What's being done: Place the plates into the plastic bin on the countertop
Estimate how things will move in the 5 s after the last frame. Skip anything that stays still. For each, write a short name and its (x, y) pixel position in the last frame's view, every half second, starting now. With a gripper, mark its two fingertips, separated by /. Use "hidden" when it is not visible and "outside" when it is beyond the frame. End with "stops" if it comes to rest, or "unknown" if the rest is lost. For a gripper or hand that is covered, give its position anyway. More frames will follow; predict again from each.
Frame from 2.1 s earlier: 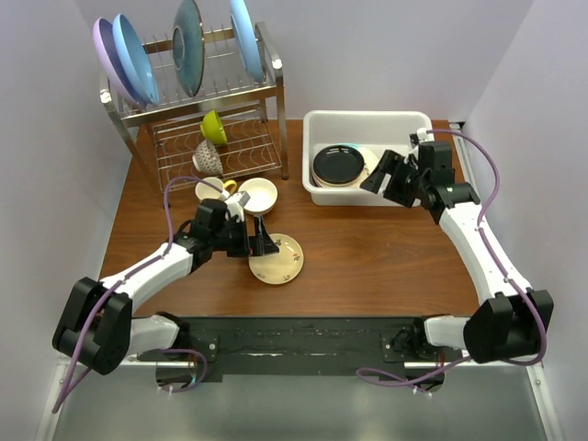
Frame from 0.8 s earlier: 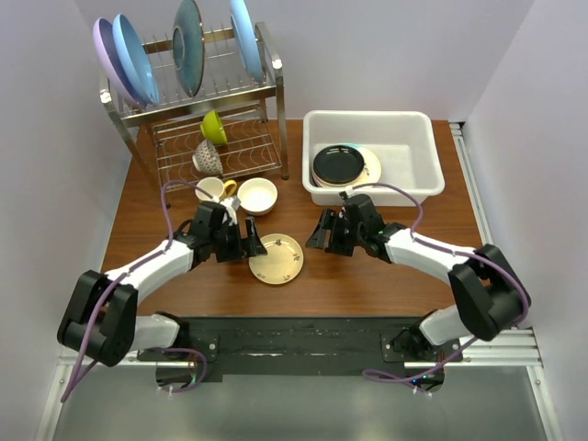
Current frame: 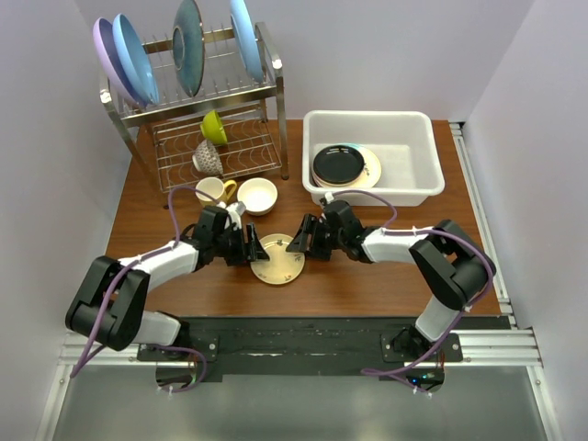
cream floral plate: (277, 259) (278, 260) (279, 262) (279, 263) (288, 262) (305, 261) (320, 254) (319, 227) (336, 199) (340, 186) (343, 174)
robot's right gripper: (287, 249)/(302, 254) (287, 253)/(299, 259) (286, 258)/(294, 263) (288, 264)/(290, 265) (293, 266)/(295, 266) (314, 261)/(317, 262) (334, 258)/(336, 259) (330, 228)/(332, 228) (347, 200)/(350, 201) (353, 186)/(355, 187) (352, 178)/(354, 180)

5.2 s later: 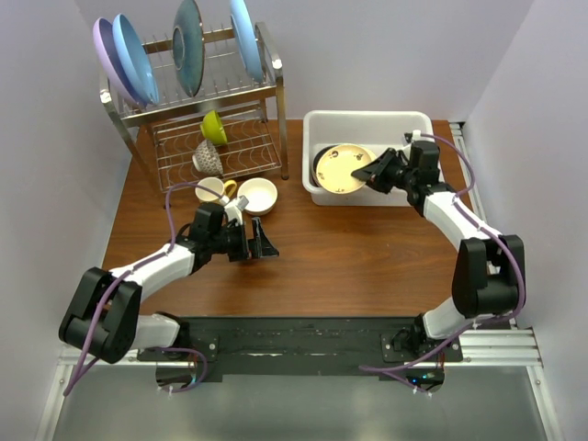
cream floral plate: (345, 168) (342, 164) (341, 164) (339, 164) (343, 164) (344, 163) (339, 165) (335, 160) stops
robot's left gripper: (258, 255)/(278, 253) (258, 256)/(278, 253) (258, 256)/(278, 253) (258, 256)/(278, 253) (257, 256)/(278, 254) (257, 256)/(278, 254) (257, 257)/(278, 255) (257, 258)/(278, 255) (258, 258)/(278, 255) (258, 257)/(278, 254) (254, 244)/(276, 243)
robot's right gripper: (353, 174)/(355, 175) (351, 169)/(352, 171) (349, 170)/(351, 172) (347, 169)/(349, 171) (344, 161)/(356, 175) (346, 154)/(362, 165) (343, 174)/(360, 184) (337, 164)/(354, 174) (340, 169)/(363, 179) (347, 150)/(374, 160) (357, 155)/(385, 164)

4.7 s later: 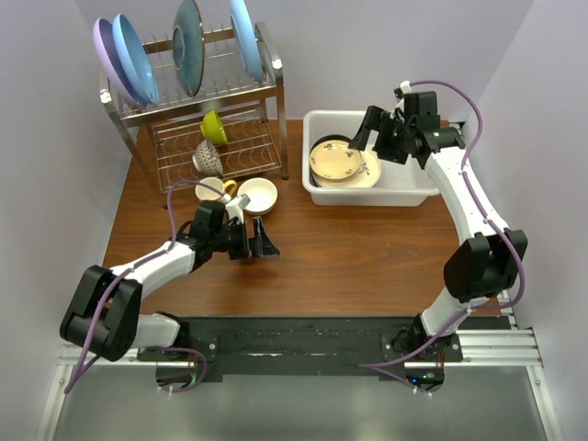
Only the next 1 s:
robot's left gripper: (258, 254)/(278, 252) (249, 234)/(273, 235) (236, 222)/(264, 226)
robot's right gripper: (351, 146)/(379, 155) (360, 162)/(389, 171) (366, 189)/(395, 198)

